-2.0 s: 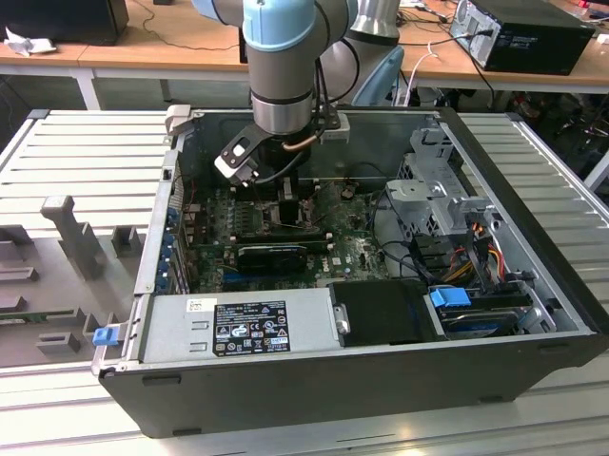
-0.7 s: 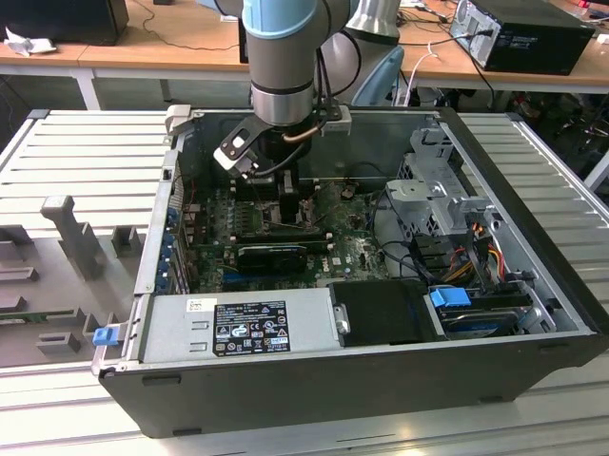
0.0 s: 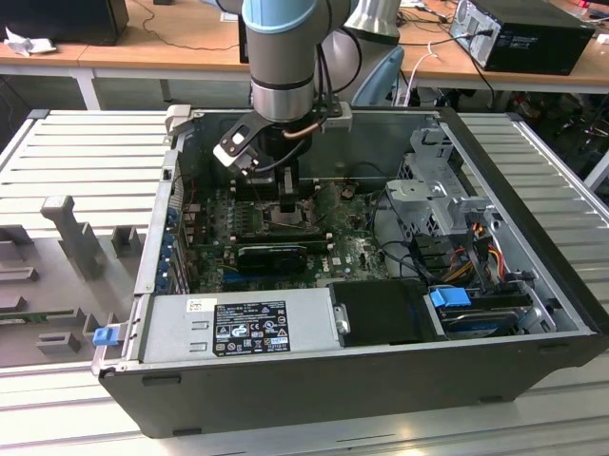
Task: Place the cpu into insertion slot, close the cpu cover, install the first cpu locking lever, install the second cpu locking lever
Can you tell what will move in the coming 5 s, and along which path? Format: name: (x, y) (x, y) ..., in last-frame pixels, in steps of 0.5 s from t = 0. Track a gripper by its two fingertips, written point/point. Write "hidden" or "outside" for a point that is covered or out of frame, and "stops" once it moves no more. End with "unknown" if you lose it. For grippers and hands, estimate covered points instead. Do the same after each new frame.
gripper: (288, 213)/(287, 211) (288, 210)/(288, 210) (288, 209)/(288, 208) (292, 209)/(292, 209) (293, 208)/(293, 208) (293, 208)/(293, 208) (293, 207)/(293, 207) (295, 206)/(295, 206) stops

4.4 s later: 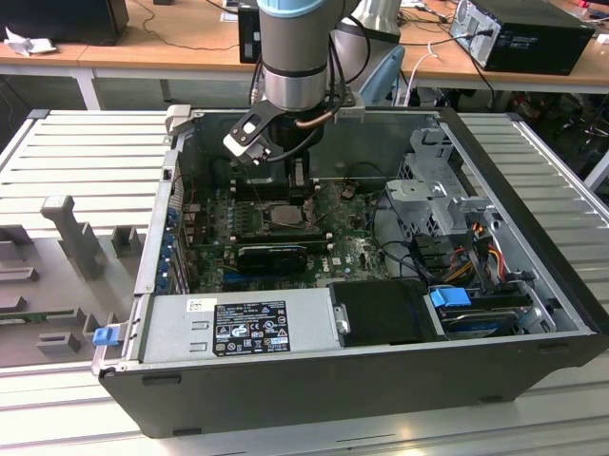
gripper: (296, 206)/(296, 206) (297, 203)/(296, 203) (297, 201)/(297, 201) (299, 201)/(299, 200) (300, 201)/(300, 200) (302, 200)/(302, 200) (302, 196)/(302, 196) (305, 196)/(305, 195) (307, 195)/(307, 194) (310, 193)/(310, 193) (312, 192)/(312, 192)

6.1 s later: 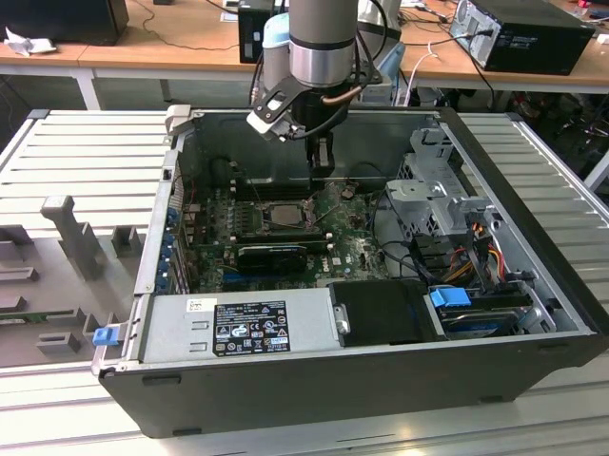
gripper: (316, 191)/(316, 191) (317, 190)/(317, 190) (322, 190)/(322, 189) (326, 190)/(326, 189) (329, 190)/(329, 189) (333, 189)/(333, 189) (338, 189)/(338, 189) (344, 189)/(344, 189) (351, 189)/(351, 189) (356, 189)/(356, 189) (358, 190)/(358, 190)

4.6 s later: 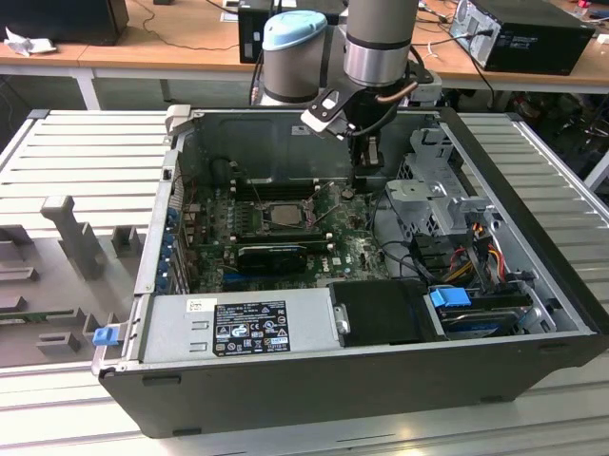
gripper: (357, 189)/(357, 189) (358, 191)/(358, 190) (357, 195)/(357, 195) (355, 197)/(355, 197) (351, 197)/(351, 197) (347, 197)/(347, 197) (346, 197)/(346, 197) stops

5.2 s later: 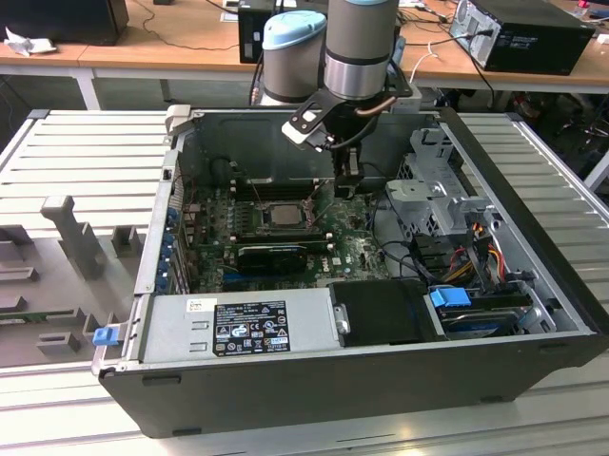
metal CPU socket cover: (321, 201) (319, 201) (318, 200) (317, 199) (315, 199) (313, 199) (305, 204) (295, 210) (287, 216) stops
gripper: (341, 198)/(341, 197) (339, 198)/(339, 197) (337, 198)/(337, 197) (335, 198)/(335, 198) (332, 198)/(332, 198) (328, 198)/(328, 198) (323, 198)/(323, 198) (316, 198)/(316, 198) (298, 207)/(298, 207) (290, 208)/(290, 207) (287, 208)/(287, 207)

